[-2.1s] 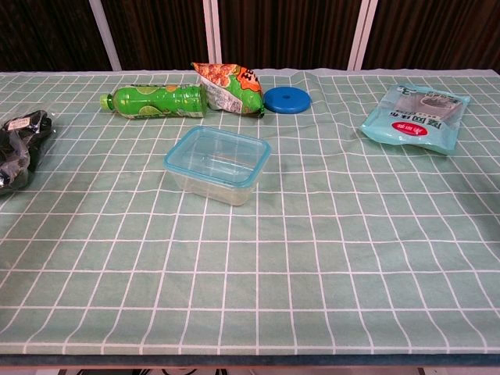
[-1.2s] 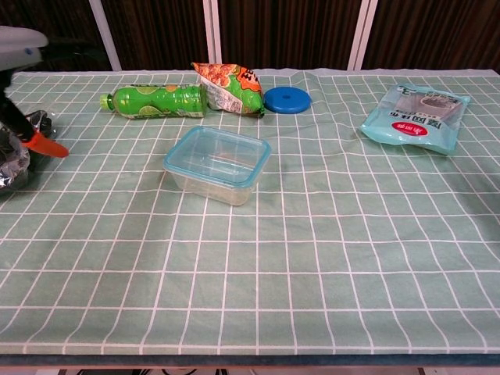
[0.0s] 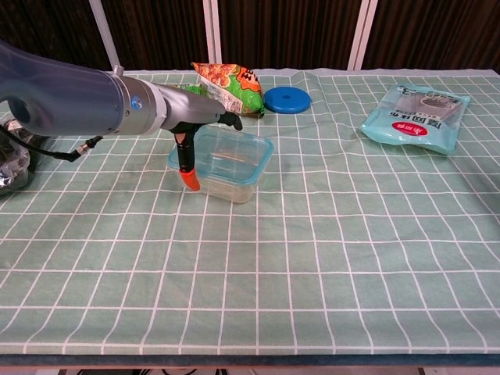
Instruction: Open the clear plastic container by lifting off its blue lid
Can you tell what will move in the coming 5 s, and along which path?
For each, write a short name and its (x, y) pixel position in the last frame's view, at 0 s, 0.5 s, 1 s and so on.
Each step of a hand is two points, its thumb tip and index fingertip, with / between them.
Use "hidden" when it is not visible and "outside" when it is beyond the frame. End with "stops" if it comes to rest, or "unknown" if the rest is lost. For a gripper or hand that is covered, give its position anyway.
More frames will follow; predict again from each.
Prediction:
clear plastic container: (221, 166) (232, 166) (255, 171) (260, 180) (265, 189) (268, 194) (271, 195) (272, 195) (273, 195) (276, 197) (279, 199)
translucent blue rectangular lid: (221, 154) (232, 154) (255, 160) (260, 168) (266, 176) (269, 182) (272, 182) (272, 182) (274, 182) (277, 184) (280, 187)
left robot hand: (198, 189)/(240, 129) (216, 191)/(255, 137) (236, 196)/(280, 140) (240, 206)/(286, 147) (245, 214)/(292, 155) (248, 220)/(295, 161) (250, 221)/(298, 162) (250, 221)/(299, 162) (253, 221)/(301, 162) (256, 223)/(304, 163) (259, 225)/(307, 165)
right robot hand: outside outside outside (394, 260)/(370, 146) (343, 252)/(333, 146) (318, 244)/(314, 143) (307, 229)/(309, 131) (312, 223)/(317, 127) (312, 226)/(319, 132) stops

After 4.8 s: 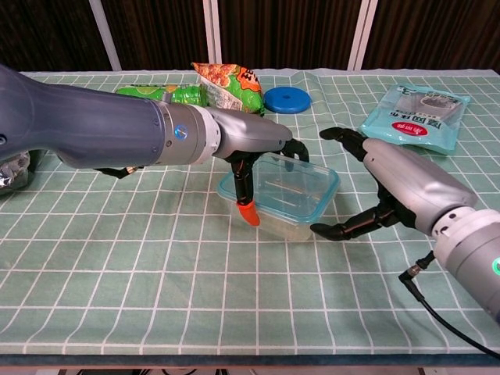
clear plastic container: (278, 199) (281, 199) (282, 201) (279, 201) (276, 198) (272, 191) (268, 188) (266, 188) (266, 189) (266, 194) (267, 193)
translucent blue rectangular lid: (279, 187) (282, 187) (283, 188) (280, 188) (277, 185) (273, 178) (269, 173) stops
left robot hand: (258, 225)/(305, 165) (261, 225)/(309, 165) (261, 227)/(309, 167) (258, 228)/(305, 167) (254, 225)/(303, 165) (250, 219)/(299, 159) (245, 216)/(295, 156) (243, 215)/(295, 156) (242, 215)/(295, 156) (243, 221)/(297, 162) (245, 220)/(299, 158)
right robot hand: (310, 227)/(320, 134) (309, 230)/(320, 138) (303, 228)/(316, 136) (300, 227)/(316, 136) (296, 220)/(314, 127) (294, 211)/(311, 115) (289, 202)/(309, 104) (285, 192)/(305, 93) (285, 205)/(294, 99) (284, 194)/(293, 88) (286, 186)/(294, 94)

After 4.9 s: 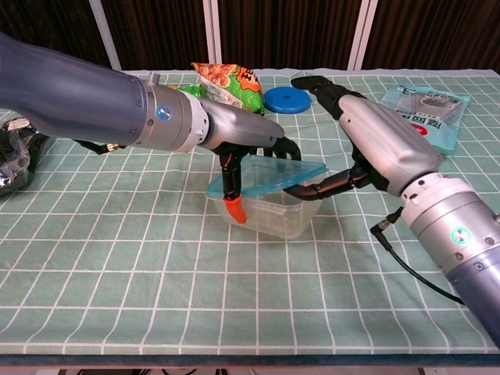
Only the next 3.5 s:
clear plastic container: (266, 195) (270, 185) (280, 195) (271, 199) (263, 202) stops
translucent blue rectangular lid: (266, 175) (271, 162) (291, 159) (307, 156) (324, 156) (345, 163) (366, 171) (379, 175)
left robot hand: (244, 223)/(298, 164) (249, 208)/(304, 135) (245, 206)/(302, 138) (213, 185)/(271, 110) (188, 168)/(246, 87) outside outside outside
right robot hand: (283, 187)/(291, 82) (298, 180)/(302, 140) (302, 173)/(314, 166) (311, 151)/(323, 146) (318, 134)/(330, 129) outside outside outside

